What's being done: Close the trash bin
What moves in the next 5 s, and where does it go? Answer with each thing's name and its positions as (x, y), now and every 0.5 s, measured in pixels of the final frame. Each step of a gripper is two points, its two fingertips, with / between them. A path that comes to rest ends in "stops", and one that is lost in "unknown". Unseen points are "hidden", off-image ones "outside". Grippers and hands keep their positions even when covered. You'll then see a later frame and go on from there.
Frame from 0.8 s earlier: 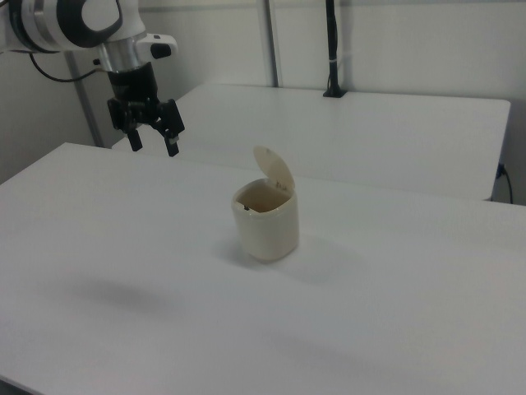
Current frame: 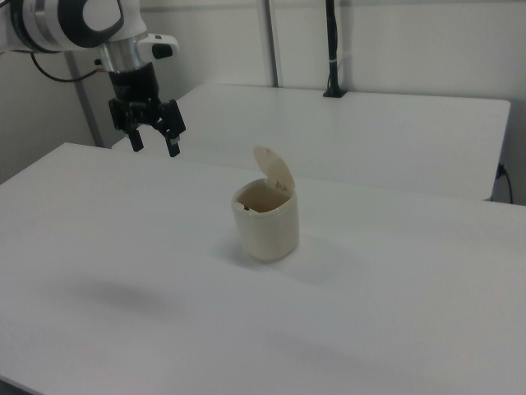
cream trash bin lid: (275, 170) (275, 170) (275, 170) (275, 170) (274, 170) (273, 172) (271, 174) (268, 179) (264, 192) (262, 194) (260, 196)
gripper: (176, 155)/(143, 150) (173, 157)/(147, 153) (161, 159)/(160, 159) (186, 149)/(185, 149) (246, 135)/(246, 135) (283, 131)/(282, 131) (287, 141)/(287, 141) (270, 173)/(269, 172) (255, 192)/(254, 192) (256, 200)/(255, 200) (253, 203)/(253, 203)

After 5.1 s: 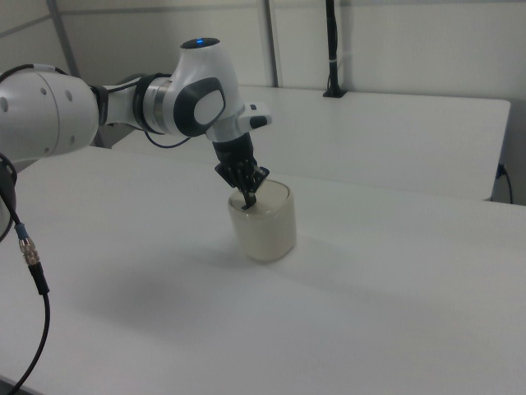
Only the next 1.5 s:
gripper: (254, 203)/(253, 203) (223, 175)/(222, 174) (179, 157)/(177, 156) (172, 156)/(150, 154)

